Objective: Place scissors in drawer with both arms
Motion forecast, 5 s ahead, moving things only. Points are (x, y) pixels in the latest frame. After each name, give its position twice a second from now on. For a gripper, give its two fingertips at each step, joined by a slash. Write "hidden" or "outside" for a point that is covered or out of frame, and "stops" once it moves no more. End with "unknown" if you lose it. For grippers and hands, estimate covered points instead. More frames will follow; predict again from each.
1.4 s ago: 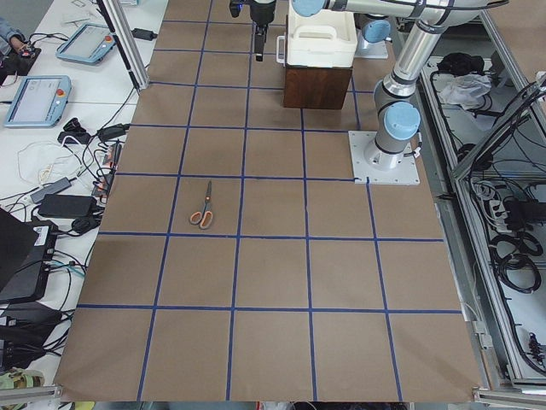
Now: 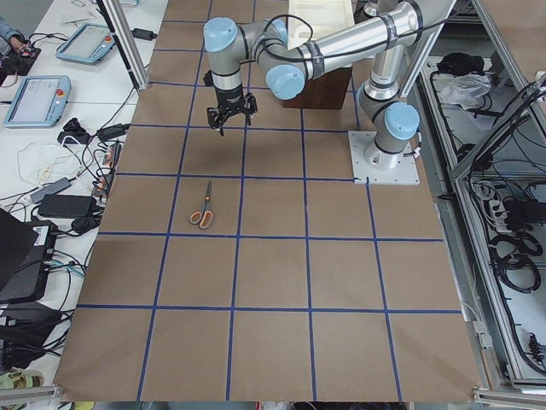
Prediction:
robot's left gripper: (224, 135)/(248, 124) (213, 169)/(238, 169) (204, 188)/(227, 195) (201, 196)/(224, 202) (201, 200)/(224, 205) (197, 202)/(219, 207) (198, 203)/(219, 207) (200, 203)/(220, 208) (200, 208)/(220, 212) (205, 211)/(219, 213) (211, 211)/(214, 211)
robot's right gripper: outside (246, 10)/(263, 1) (245, 30)/(264, 23) (247, 43)/(266, 37) (252, 53)/(271, 47) (258, 55)/(276, 48) (261, 57)/(279, 49) (263, 58)/(280, 50) (265, 61)/(282, 53) stops

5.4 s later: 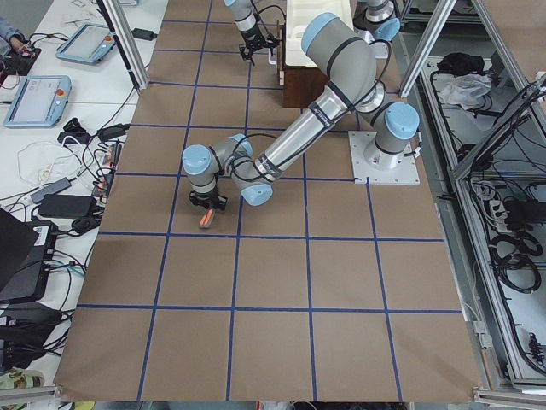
orange-handled scissors: (209, 209) (210, 212) (210, 213) (210, 214) (210, 214) (210, 214) (209, 211) (210, 187) (212, 160) (216, 132) (227, 103)
wooden drawer with white handle: (296, 55) (290, 55) (286, 55) (282, 55) (278, 55) (273, 55) (269, 55) (267, 55) stops
robot's left gripper: (211, 210)/(213, 210) (210, 211)/(216, 212) (205, 209)/(223, 212) (204, 209)/(224, 212) (205, 210)/(222, 212) (210, 210)/(219, 211) (209, 208)/(218, 209) (208, 186)/(217, 187) (209, 156)/(219, 158) (216, 128)/(225, 130) (228, 100)/(238, 102)
robot's right gripper: (256, 66)/(274, 59) (249, 65)/(268, 58) (245, 63)/(263, 56) (241, 62)/(260, 55) (237, 63)/(255, 56) (233, 61)/(251, 54) (229, 61)/(247, 54) (226, 63)/(245, 56) (224, 62)/(243, 56) stops

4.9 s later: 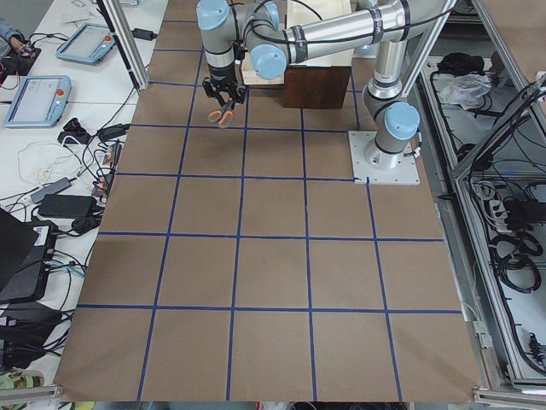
orange-handled scissors: (224, 109) (237, 84) (248, 65) (256, 51) (258, 51) (259, 50) (261, 50) (261, 52) (262, 55) stops
robot's left gripper: (225, 107)/(234, 108) (238, 82)/(247, 84) (247, 63)/(256, 65) (257, 52)/(266, 53) (255, 52)/(264, 52) (257, 51)/(265, 51) (258, 51)/(266, 51) (260, 54)/(267, 54) (260, 57)/(268, 56) (260, 58)/(268, 57) (254, 53)/(274, 52)
robot's right gripper: (223, 61)/(241, 54) (224, 52)/(242, 45) (223, 30)/(242, 23) outside outside outside outside outside outside stops

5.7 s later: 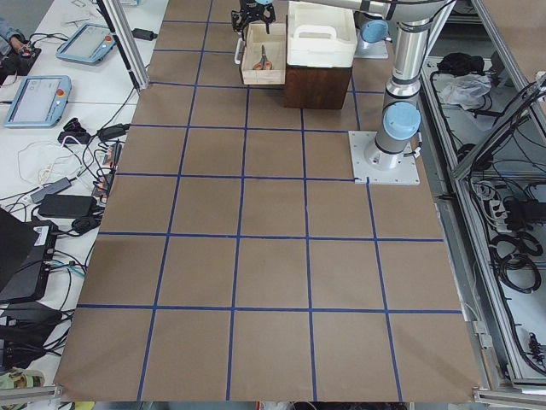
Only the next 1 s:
robot's left gripper: (244, 40)/(267, 35) (246, 55)/(260, 40) (258, 59)/(261, 43)

